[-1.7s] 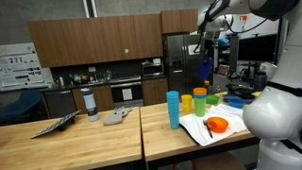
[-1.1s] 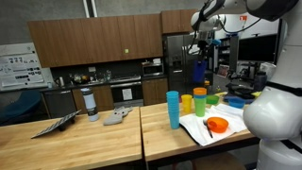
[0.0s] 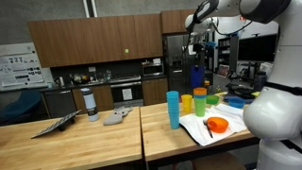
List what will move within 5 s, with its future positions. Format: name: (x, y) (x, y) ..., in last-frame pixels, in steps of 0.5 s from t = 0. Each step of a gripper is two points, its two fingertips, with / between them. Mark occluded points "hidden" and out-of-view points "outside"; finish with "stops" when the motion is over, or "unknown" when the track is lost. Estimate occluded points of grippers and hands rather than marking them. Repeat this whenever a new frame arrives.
dark blue plastic cup: (197, 76) (198, 76) (198, 77) (199, 79) (199, 83) (199, 91) (200, 95) stops
gripper: (197, 71)/(196, 71) (197, 71)/(197, 71) (198, 72)/(198, 72) (198, 73)/(198, 73) (199, 77)/(199, 77) (199, 77)/(199, 77) (199, 77)/(199, 77) (199, 76)/(198, 76) (193, 74)/(192, 75) (189, 76)/(188, 78) (191, 79)/(189, 81)

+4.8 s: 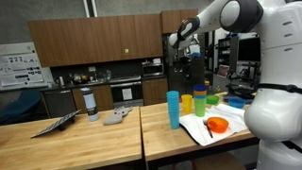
gripper: (190, 78)/(189, 80) (191, 80)/(189, 82) (193, 80)/(191, 82) (206, 82)/(206, 83) (204, 78)/(205, 81) (196, 78)/(199, 80) (194, 79)/(194, 81) (188, 81)/(186, 82) (187, 84)/(184, 86) (186, 88)/(183, 88) (186, 89)/(183, 89)

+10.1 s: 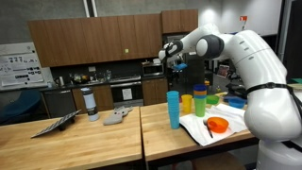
gripper: (177, 84)/(172, 87) (180, 82)/(175, 85) (181, 83)/(176, 85) (182, 90)/(176, 92) (182, 91)/(177, 93) (182, 91)/(177, 94) (183, 91)/(180, 95) (188, 92)/(184, 95) (191, 93)/(188, 97) (191, 96)/(187, 99) (189, 99)/(188, 100)

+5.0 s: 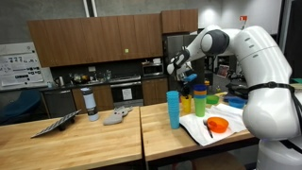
yellow plastic cup: (186, 103) (185, 97) (183, 91) (181, 84) (179, 72) (180, 67) (183, 66) (187, 65) (188, 68) (188, 69) (191, 70)
gripper: (189, 99)/(188, 100) (188, 99)/(188, 99) (188, 90)/(188, 91) (185, 80)/(184, 81) (183, 69)/(182, 69) (184, 64)/(184, 64) (186, 64)/(186, 64) (191, 62)/(191, 62) (193, 65)/(192, 65) (193, 66)/(193, 66) (196, 67)/(196, 67)

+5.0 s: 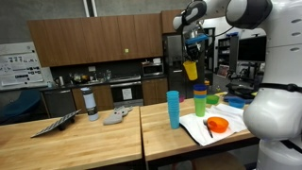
yellow plastic cup: (191, 70) (201, 73) (202, 74) (202, 74) (202, 74) (202, 73) (202, 73) (200, 76) (198, 80) (200, 94) (200, 94)
gripper: (196, 67)/(196, 67) (207, 69)/(206, 70) (213, 73)/(212, 73) (208, 73)/(207, 73) (207, 72)/(207, 72) (209, 70)/(209, 70) (207, 70)/(207, 70) (205, 73)/(204, 73) (202, 75)/(202, 75) (203, 75)/(200, 76) (203, 75)/(200, 76)

